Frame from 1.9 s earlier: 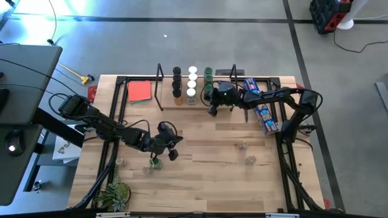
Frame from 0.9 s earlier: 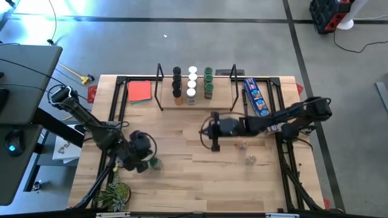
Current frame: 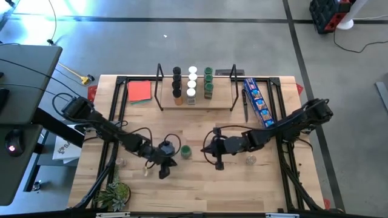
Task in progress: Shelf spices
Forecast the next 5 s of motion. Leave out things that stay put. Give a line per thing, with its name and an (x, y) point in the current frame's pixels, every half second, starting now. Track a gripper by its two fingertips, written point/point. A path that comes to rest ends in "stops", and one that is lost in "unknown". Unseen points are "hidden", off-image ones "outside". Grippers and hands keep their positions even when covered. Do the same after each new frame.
green-lidded spice jar: (186, 152) (189, 152) (192, 154) (194, 155) (195, 153) (204, 144) hidden hidden hidden (212, 112) (209, 104)
robot's left gripper: (177, 164)/(177, 165) (180, 147)/(181, 148) (192, 151)/(192, 152) (193, 151)/(193, 152) (192, 152)/(192, 153) (192, 154)/(192, 154) (192, 153)/(192, 153) (173, 159)/(173, 160) (174, 157)/(174, 158) (169, 152)/(169, 152) (170, 149)/(171, 149)
robot's right gripper: (201, 150)/(201, 150) (200, 157)/(199, 148) (200, 158)/(201, 146) (197, 156)/(200, 144) (195, 157)/(197, 145) (200, 151)/(202, 139) (211, 151)/(205, 142) (206, 149)/(197, 144) (200, 157)/(196, 152) (205, 127)/(204, 120) (208, 102)/(209, 95)

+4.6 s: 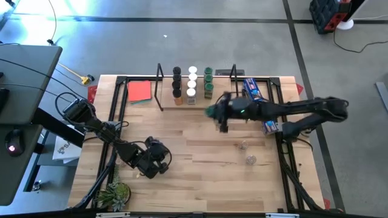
green-lidded spice jar: (212, 112) (209, 102) (204, 100) (204, 99) (204, 100) (204, 100) (207, 99) stops
robot's left gripper: (169, 151)/(169, 152) (170, 149)/(171, 149) (171, 150)/(171, 150) (171, 150)/(171, 151) (171, 150)/(172, 151) (172, 151)/(172, 151) (172, 151)/(173, 151) (172, 151)/(173, 151) (173, 151)/(173, 152) (156, 156)/(156, 157) (140, 166)/(141, 171)
robot's right gripper: (207, 117)/(208, 109) (204, 104)/(206, 97) (199, 102)/(200, 96) (199, 100)/(202, 92) (200, 100)/(202, 92) (201, 100)/(203, 93) (204, 99)/(206, 92) (204, 100)/(206, 91) (204, 99)/(207, 88) (218, 120)/(219, 108) (222, 128)/(225, 116)

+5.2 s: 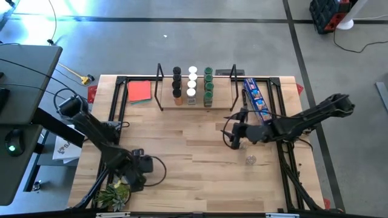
clear pink salt grinder: hidden hidden hidden hidden (194, 148) (207, 140) (210, 140) (216, 139) (218, 107) hidden hidden
robot's left gripper: (146, 168)/(146, 178) (153, 161)/(154, 172) (154, 159)/(155, 170) (159, 161)/(159, 167) (197, 141)/(197, 148) (209, 131)/(210, 143) (191, 133)/(194, 145) (182, 139)/(187, 150) stops
robot's right gripper: (221, 130)/(224, 118) (220, 130)/(223, 118) (220, 130)/(223, 118) (220, 132)/(223, 120) (221, 136)/(223, 124) (224, 139)/(226, 128) (217, 145)/(219, 134) (214, 142)/(214, 136) (215, 107)/(217, 101) (217, 77)/(219, 72) (215, 81)/(217, 77)

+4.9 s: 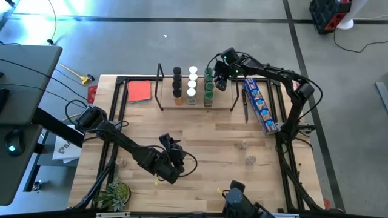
robot's left gripper: (181, 141)/(186, 152) (181, 141)/(186, 152) (181, 141)/(186, 152) (181, 141)/(186, 152) (181, 141)/(186, 152) (179, 142)/(183, 154) (132, 150)/(136, 162) (114, 157)/(119, 168) (120, 161)/(124, 168) (143, 160)/(147, 165) (191, 148)/(193, 153)
robot's right gripper: (215, 81)/(217, 76) (216, 80)/(218, 75) (217, 81)/(219, 76) (218, 83)/(220, 78) (217, 84)/(219, 77) (220, 75)/(223, 67) (222, 100)/(223, 90) (224, 125)/(223, 114) (225, 128)/(224, 117) stops

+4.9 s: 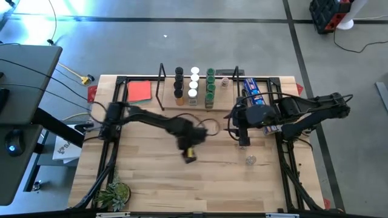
robot's left gripper: (183, 152)/(185, 157) (202, 139)/(204, 147) (180, 140)/(183, 150) (165, 144)/(170, 151) (166, 145)/(171, 152) stops
robot's right gripper: (224, 129)/(224, 119) (229, 134)/(229, 124) (217, 148)/(216, 139) (202, 147)/(201, 139) (202, 147)/(201, 142) (202, 144)/(202, 144) (206, 159)/(202, 151) (204, 161)/(200, 152) (206, 156)/(204, 150) (219, 110)/(219, 104) (221, 99)/(222, 93)

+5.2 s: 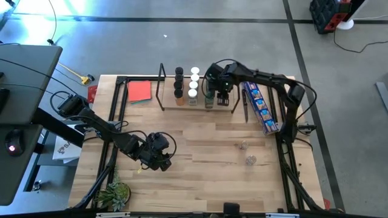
robot's right gripper: (220, 97)/(221, 92) (222, 93)/(223, 86) (222, 90)/(224, 82) (228, 110)/(227, 100) (251, 147)/(250, 138) (244, 150)/(244, 139) (243, 150)/(242, 143) (219, 120)/(219, 113) (222, 106)/(223, 101) (223, 101)/(225, 94) (225, 100)/(227, 92)

